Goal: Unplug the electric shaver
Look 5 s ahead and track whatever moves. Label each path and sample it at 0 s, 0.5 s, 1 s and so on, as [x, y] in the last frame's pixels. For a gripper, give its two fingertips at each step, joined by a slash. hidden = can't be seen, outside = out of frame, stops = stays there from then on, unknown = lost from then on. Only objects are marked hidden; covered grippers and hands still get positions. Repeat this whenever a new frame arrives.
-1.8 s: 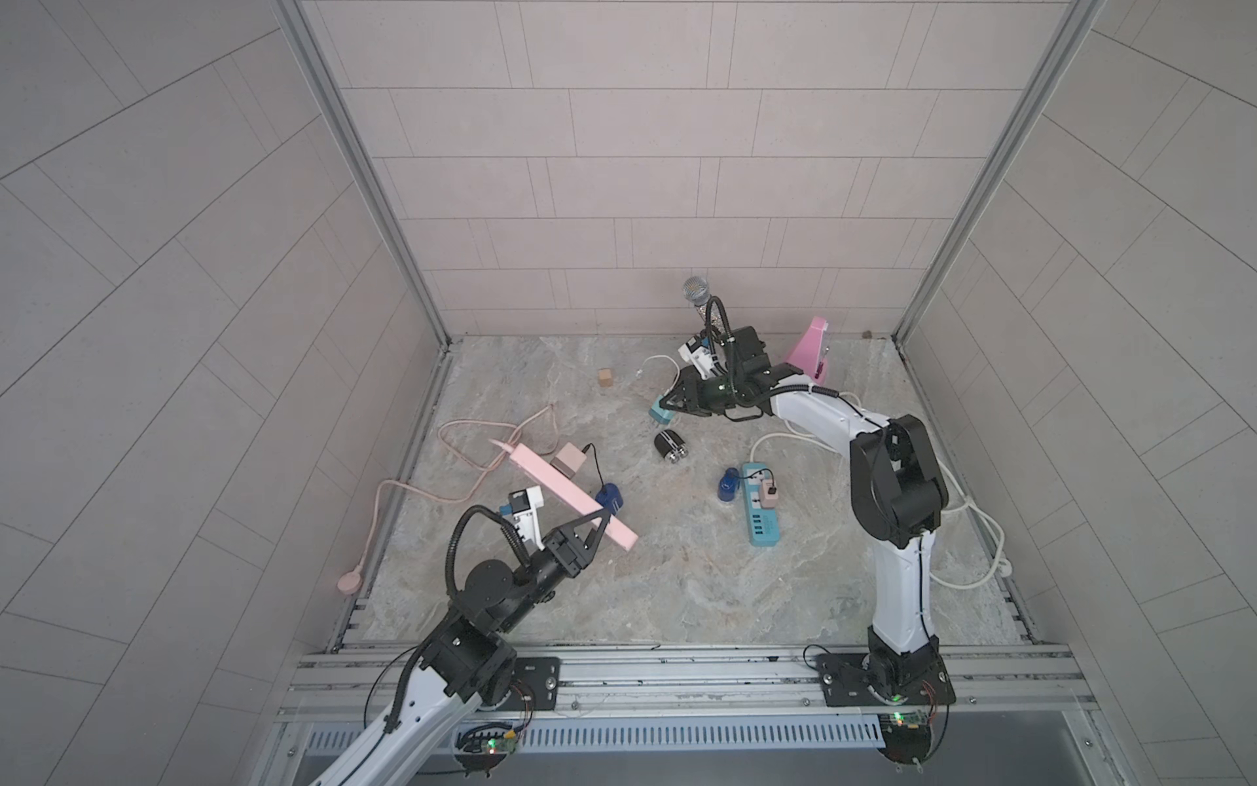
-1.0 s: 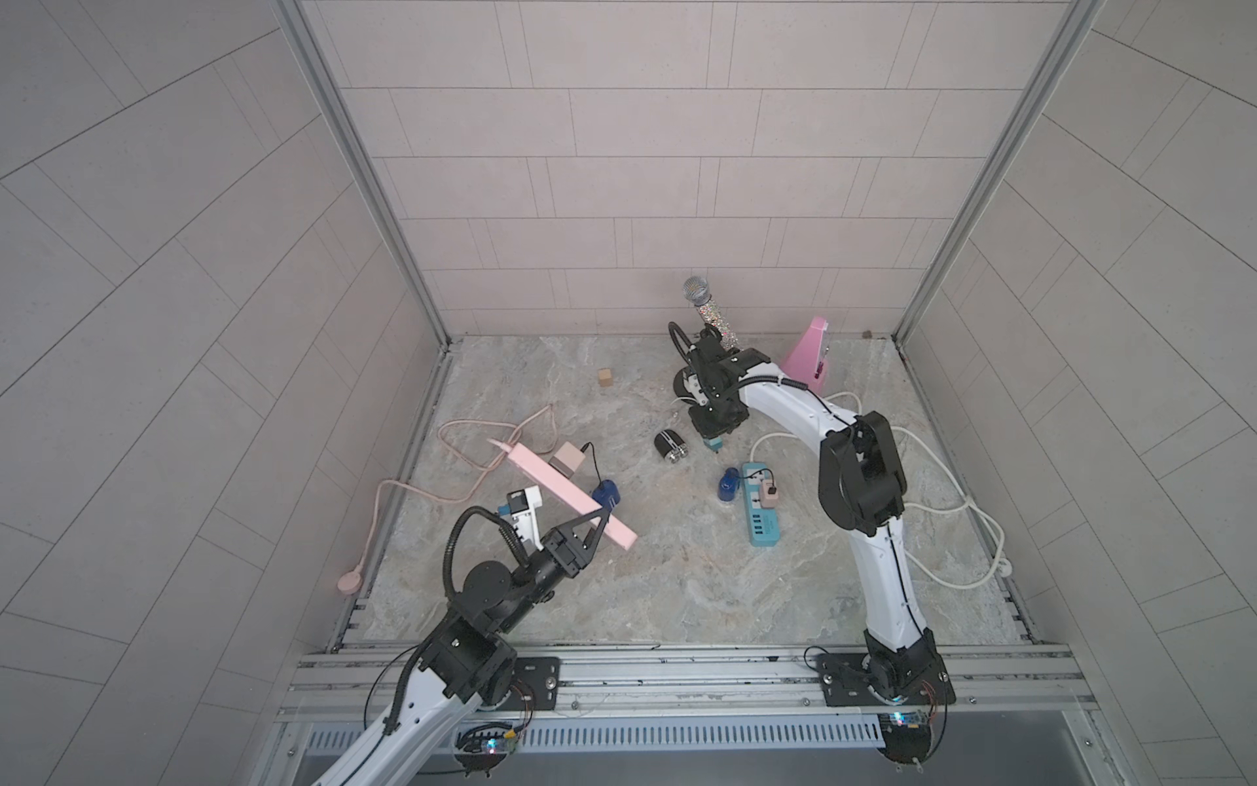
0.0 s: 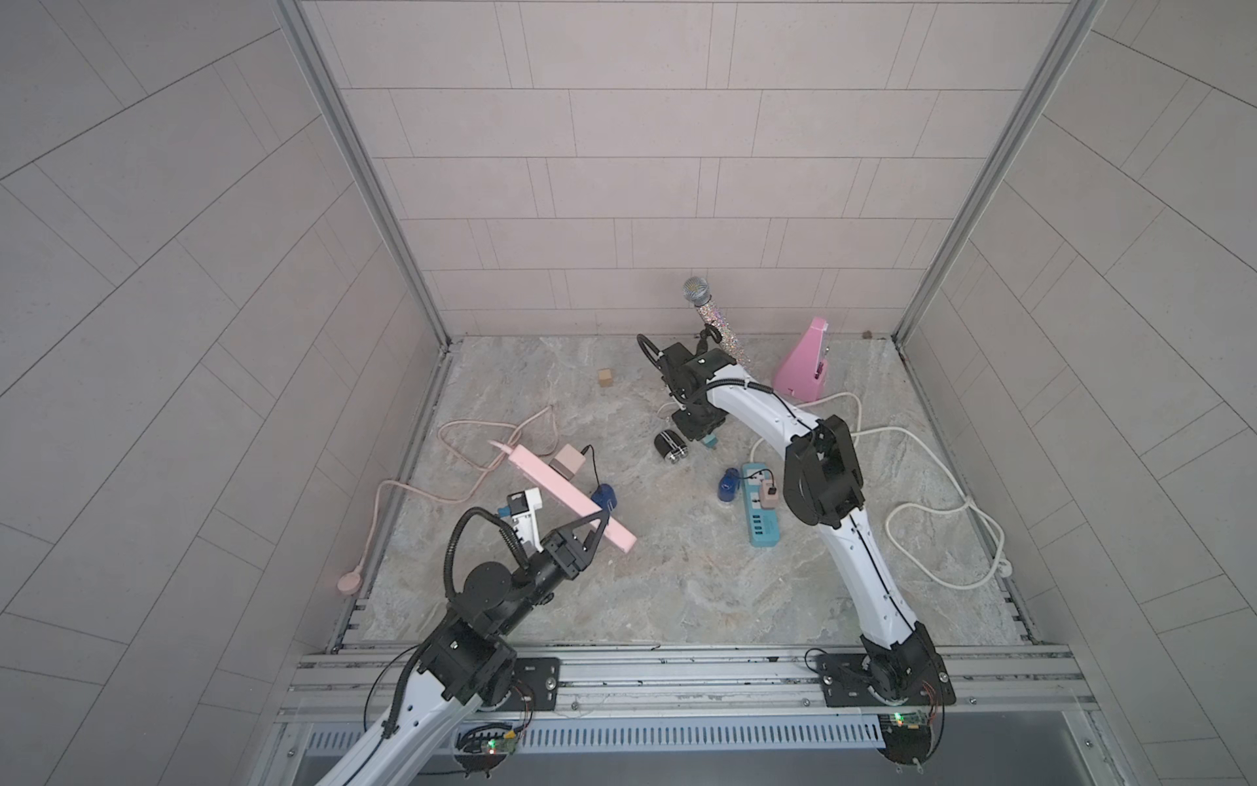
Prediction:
blue electric shaver: [605, 499] [599, 491] [595, 493] [603, 497] [600, 489] [597, 490] [602, 491] [597, 491] [602, 489] [596, 486] [606, 466]
black charging cable: [593, 458] [591, 454] [591, 456] [591, 457] [593, 451] [592, 452] [593, 452] [591, 450] [591, 450] [590, 447] [597, 432]
right gripper: [693, 440]/[709, 432] [683, 452]/[701, 442] [680, 444]/[695, 436] [690, 459]/[705, 450] [671, 504]/[679, 509] [651, 522]/[652, 530] [632, 514]/[630, 523] [615, 509]/[618, 523] [613, 517]/[615, 534] [617, 522]/[617, 533] [625, 505]/[625, 515]

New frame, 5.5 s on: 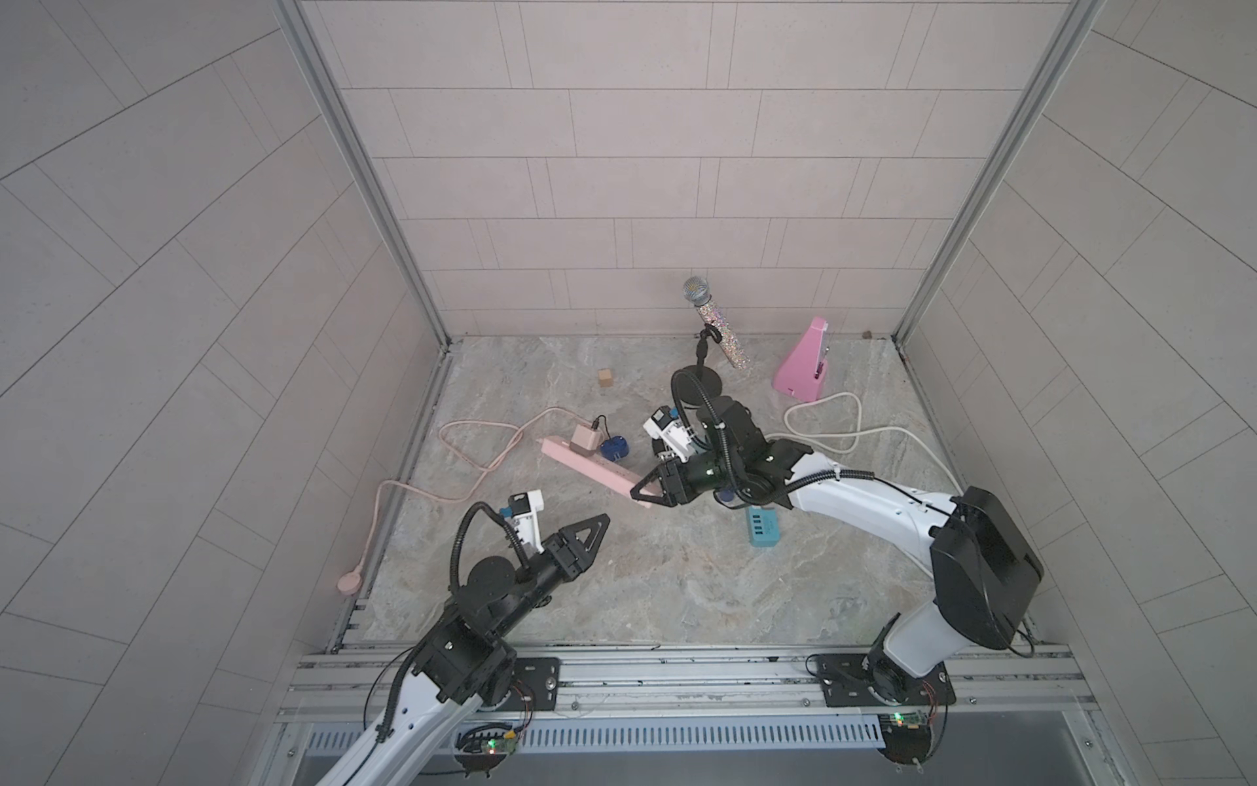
pink power strip: [603, 472] [611, 468] [587, 503] [577, 514] [575, 522] stops
blue electric shaver: [615, 448] [603, 477] stops
black charging cable: [603, 419] [605, 424] [587, 442] [574, 460] [573, 468] [572, 477] stops
left gripper: [605, 515]/[609, 521] [601, 515]/[605, 523] [570, 511]/[575, 519] stops
right gripper: [632, 489]/[632, 497] [636, 481]/[636, 491] [617, 513]/[615, 523] [600, 536]/[607, 547] [594, 547]/[603, 558] [587, 561]/[598, 571] [609, 536]/[621, 549] [632, 505]/[644, 517] [616, 497]/[634, 512] [611, 489]/[629, 503] [609, 489]/[627, 499]

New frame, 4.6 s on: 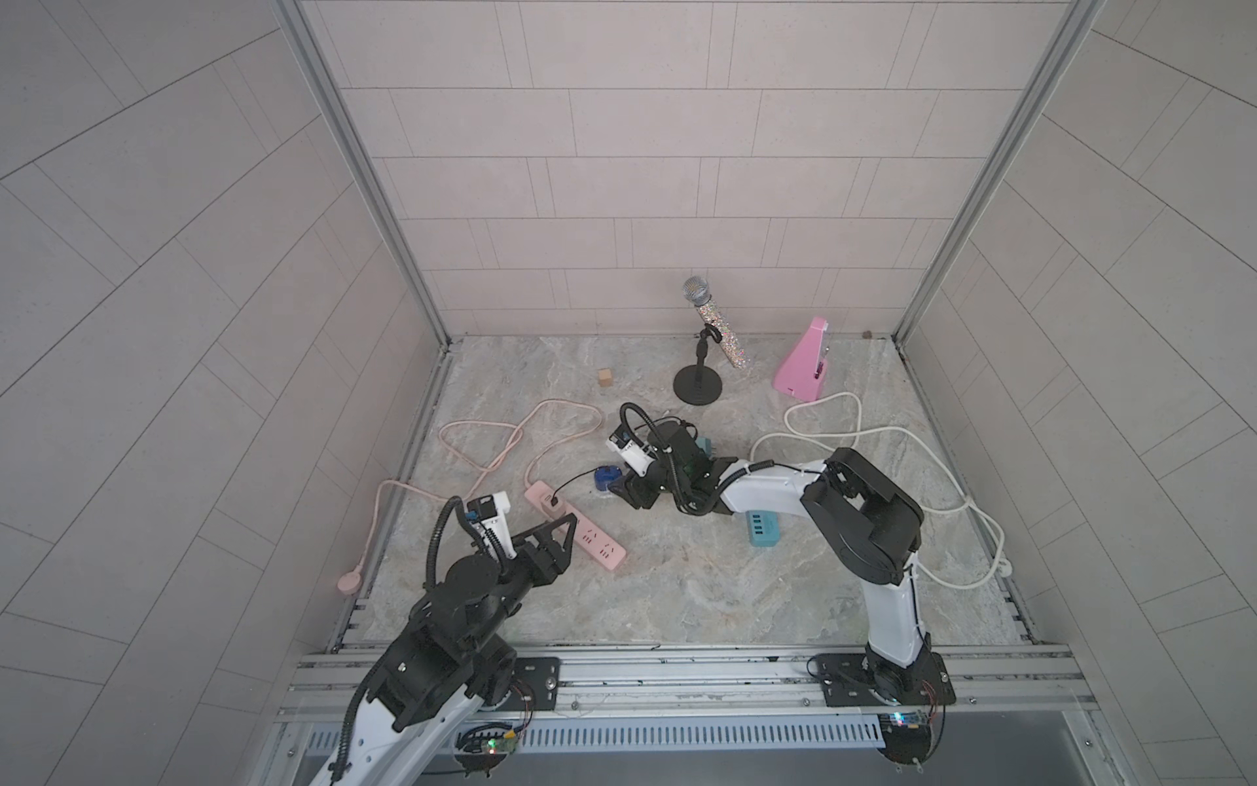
blue electric shaver: [609, 479] [609, 479] [605, 477] [631, 472] [639, 478] [641, 495] [642, 513] [643, 502] [643, 499] [639, 495] [632, 484]
black charging cable: [572, 479] [572, 479] [570, 477] [585, 472] [595, 474] [595, 483] stops
left gripper: [573, 513]/[577, 521] [572, 515]/[575, 521] [573, 515]/[577, 521] [593, 515]/[597, 523] [615, 514]/[618, 521] stops
right gripper: [611, 487]/[628, 501] [609, 489]/[626, 499] [607, 483]/[623, 491] [634, 477]/[644, 487] [639, 482]/[653, 492] [635, 497]/[655, 505] [631, 511]/[656, 519] stops

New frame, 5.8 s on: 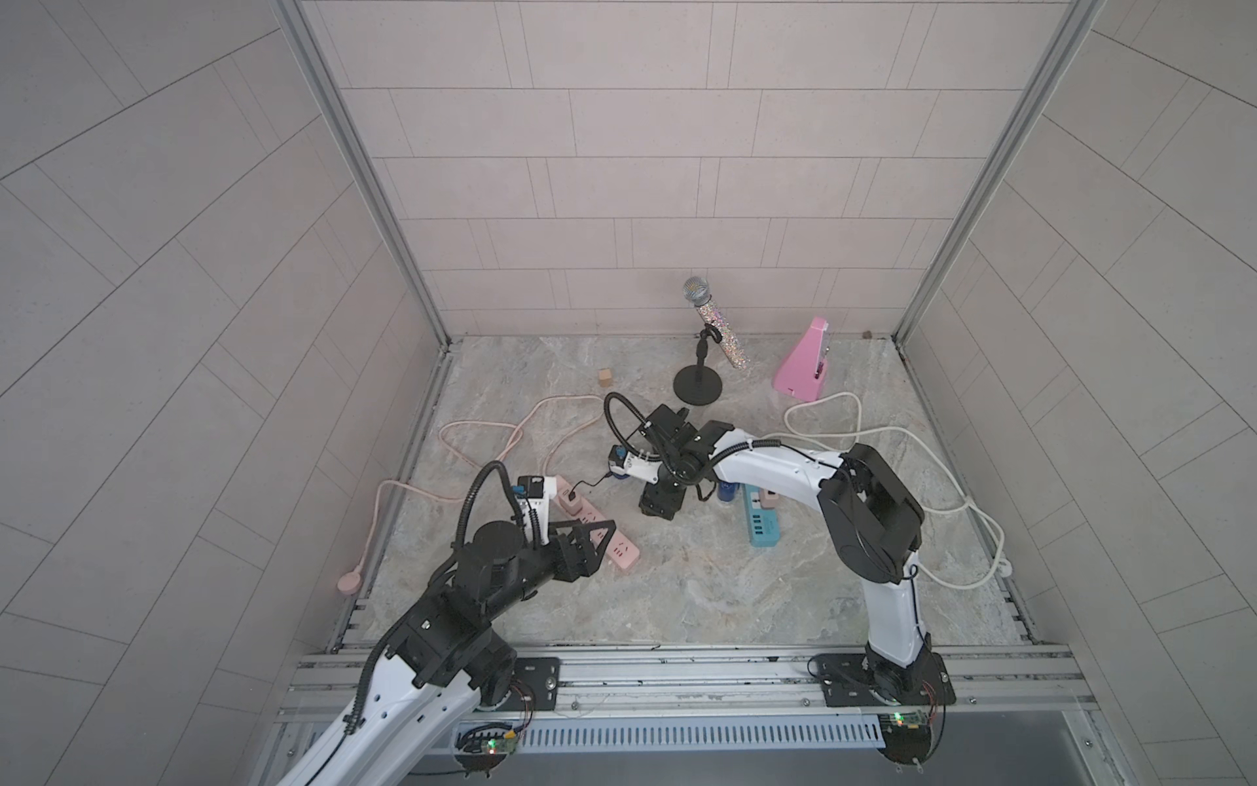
right gripper: [640, 509]/[668, 519] [623, 476]/[649, 485] [609, 463]/[636, 470] [607, 471]/[635, 474] [610, 480]/[639, 480] [623, 494]/[650, 492] [621, 499]/[650, 501] [620, 500]/[652, 504] [625, 500]/[655, 504] stops

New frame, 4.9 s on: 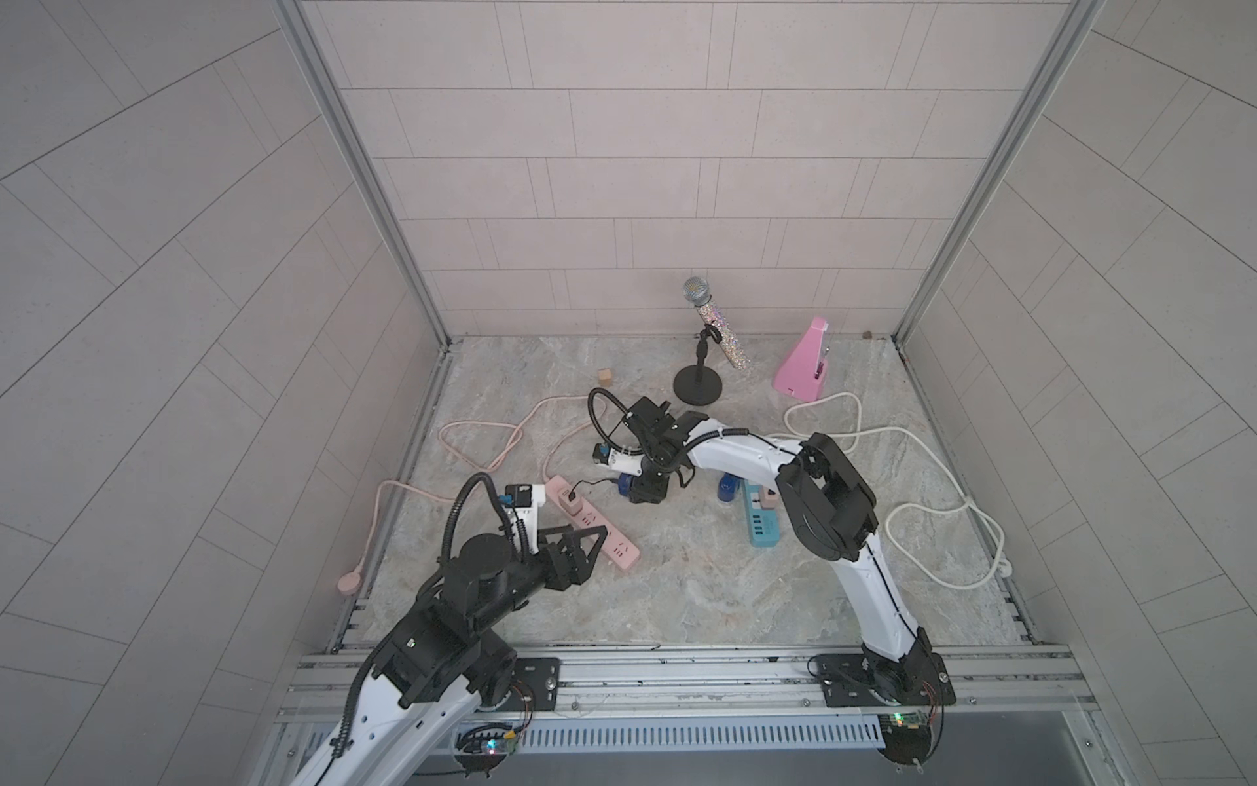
blue electric shaver: [632, 485] [636, 478] [634, 483] [626, 508] [625, 515] [623, 520] stops
left gripper: [605, 525]/[607, 531] [603, 524]/[606, 530] [603, 516]/[607, 522] [604, 506]/[608, 512] [601, 503]/[607, 510] stops
right gripper: [631, 497]/[658, 499] [633, 492]/[661, 497] [630, 498]/[658, 506] [625, 522]/[652, 532] [625, 528]/[651, 540] stops

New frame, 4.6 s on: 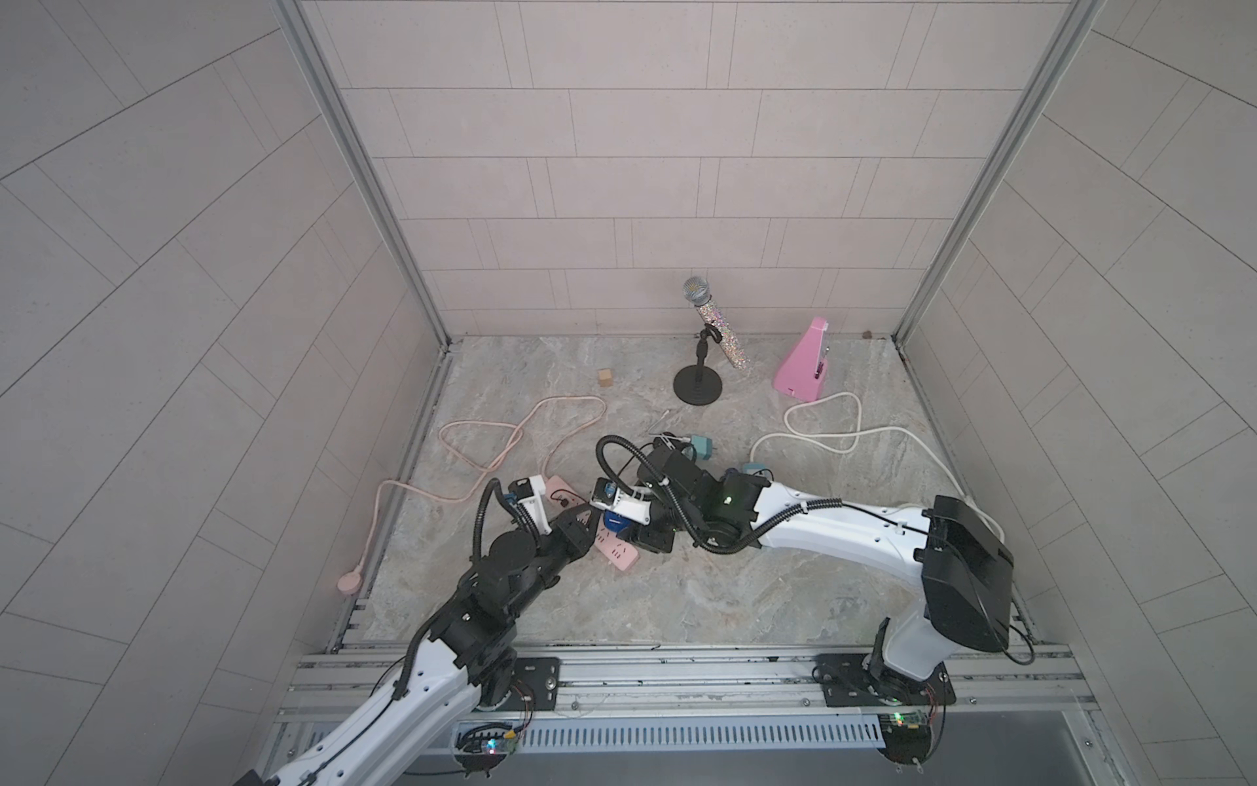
blue electric shaver: [619, 521] [618, 523] [617, 525] [617, 528] [620, 522] [625, 499] [629, 477] hidden hidden hidden hidden
right gripper: [621, 534]/[648, 546] [620, 536]/[647, 548] [619, 539]/[647, 551] [619, 542]/[647, 555] [621, 535]/[648, 549] [623, 512]/[649, 528] [624, 489]/[650, 506] [620, 470]/[645, 488] [613, 457]/[638, 476] [608, 450]/[633, 470] [605, 448]/[631, 468]

